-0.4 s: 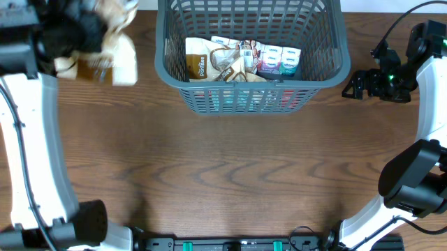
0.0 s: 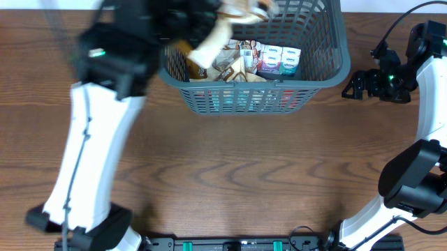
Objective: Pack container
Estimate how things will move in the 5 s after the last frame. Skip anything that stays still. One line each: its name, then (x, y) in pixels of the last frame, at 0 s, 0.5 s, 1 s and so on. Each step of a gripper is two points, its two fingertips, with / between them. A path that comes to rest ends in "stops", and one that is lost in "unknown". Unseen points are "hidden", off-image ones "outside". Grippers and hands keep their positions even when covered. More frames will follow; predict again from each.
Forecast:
beige and brown snack bag: (220, 24) (217, 35) (214, 45) (212, 53) stops
left gripper: (220, 17)/(218, 7) (213, 24)/(213, 10) (207, 31)/(208, 13) (168, 36)/(170, 13) (108, 59)/(106, 45) (137, 100)/(132, 116) (163, 129)/(154, 150) (168, 133)/(158, 155) stops
right gripper: (342, 94)/(352, 78) (348, 83)/(357, 69) (354, 73)/(362, 59) (365, 58)/(372, 51) (365, 72)/(372, 80) (338, 125)/(345, 137) (323, 147)/(327, 165) (320, 150)/(324, 169) (321, 152)/(324, 171) (316, 153)/(358, 152) (305, 142)/(354, 134)

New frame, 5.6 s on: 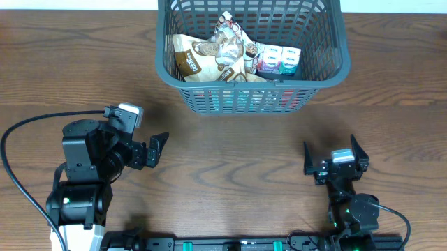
left gripper: (169, 133)/(158, 155) (169, 133)/(158, 155) (142, 125)/(156, 144) (107, 114)/(153, 131) (87, 134)/(140, 131) (85, 149)/(131, 135) (85, 149)/(129, 135) (88, 151)/(132, 137) (90, 153)/(135, 139) stops

